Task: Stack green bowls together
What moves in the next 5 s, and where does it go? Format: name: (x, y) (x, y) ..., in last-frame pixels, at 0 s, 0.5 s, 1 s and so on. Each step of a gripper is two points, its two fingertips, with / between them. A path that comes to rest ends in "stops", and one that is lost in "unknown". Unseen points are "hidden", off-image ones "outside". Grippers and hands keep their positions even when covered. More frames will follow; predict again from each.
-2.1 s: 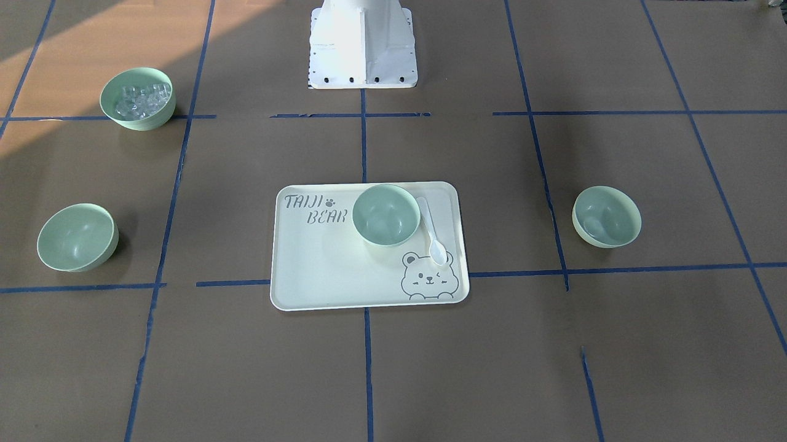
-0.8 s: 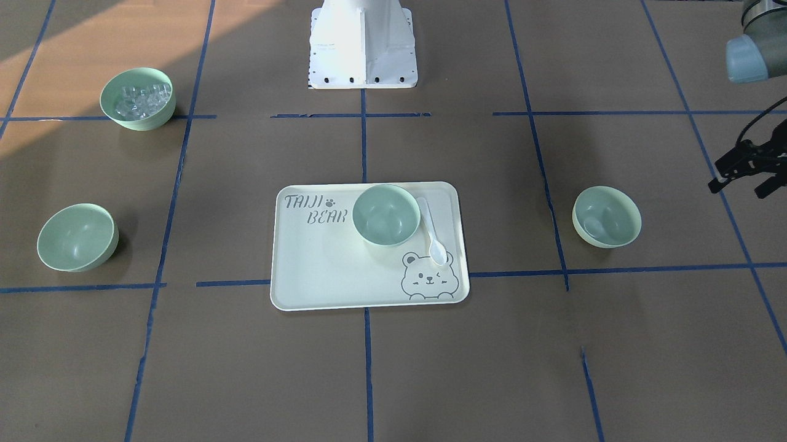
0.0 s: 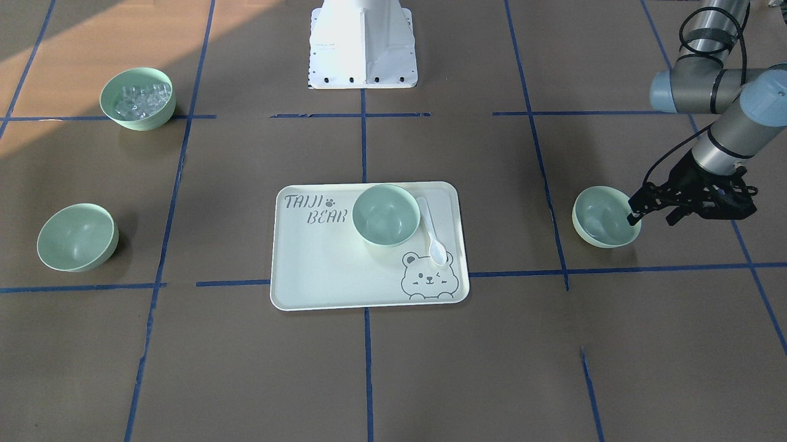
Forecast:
green bowl: (606, 217) (602, 210) (598, 203) (585, 200) (560, 203) (534, 206) (510, 208) (485, 211) (460, 212) (435, 209) (409, 206)
green bowl: (77, 238) (77, 238) (77, 238) (77, 238) (77, 238) (77, 238) (77, 237) (76, 233) (74, 230) (69, 230) (63, 230)
robot's left gripper: (667, 224)/(630, 223) (642, 221)/(611, 220) (624, 216)/(620, 216) (619, 198)/(617, 198) (595, 203)/(593, 203) (574, 208)/(572, 208) (534, 206)/(532, 206) (515, 208)/(513, 208) (487, 209)/(485, 210) (444, 202)/(442, 202) (418, 192)/(416, 192)
robot's right gripper: outside outside (36, 250)/outside (71, 253)/(22, 255) (76, 260)/(30, 263) (64, 250)/(19, 252) (69, 241)/(26, 243) (68, 239)/(40, 240) (49, 235)/(47, 235) (30, 234)/(28, 234) (36, 239)/(34, 239)

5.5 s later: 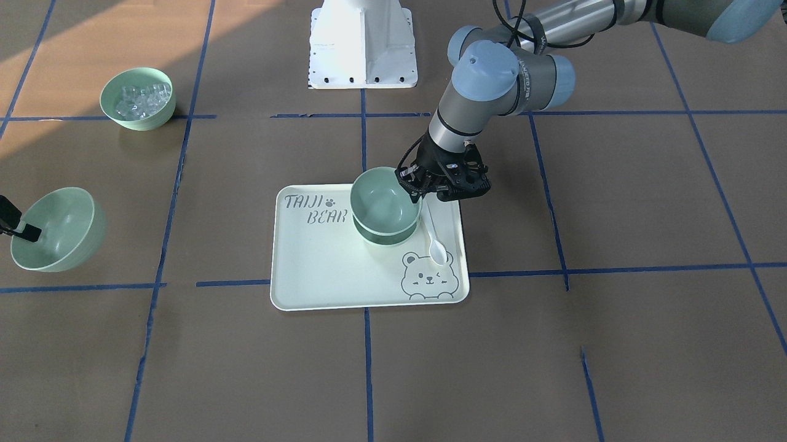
green bowl: (58, 230) (69, 227) (116, 225) (234, 218) (318, 205) (368, 198) (383, 200) (386, 203) stops
robot's left gripper: (414, 201)/(412, 201) (421, 204)/(406, 206) (447, 209)/(406, 214) (498, 218)/(454, 221) (552, 225)/(505, 225) (562, 226)/(515, 227) (564, 226)/(518, 227) (566, 227)/(520, 228) (566, 227)/(520, 228) (580, 229)/(533, 230) (643, 226)/(594, 224)
robot's right gripper: (39, 237)/(37, 237) (41, 235)/(39, 235) (85, 232)/(83, 233) (223, 230)/(221, 230) (316, 215)/(314, 216) (340, 208)/(338, 208) (355, 211)/(353, 212) (360, 211)/(354, 213) (371, 210)/(331, 219) (327, 221)/(280, 229) (205, 236)/(155, 249)

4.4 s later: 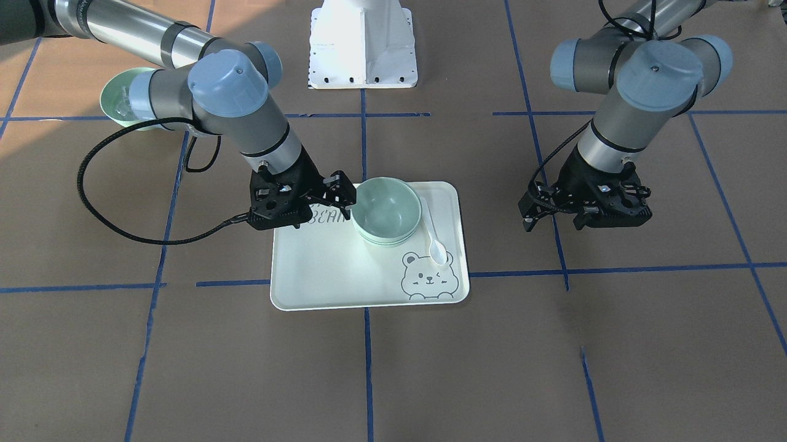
robot's left gripper: (574, 228)/(527, 229) (619, 228)/(570, 228) (728, 214)/(677, 210) outside/(771, 185) outside outside stops
robot's right gripper: (346, 218)/(300, 226) (246, 232)/(196, 243) (99, 237)/(46, 253) outside outside outside outside outside stops

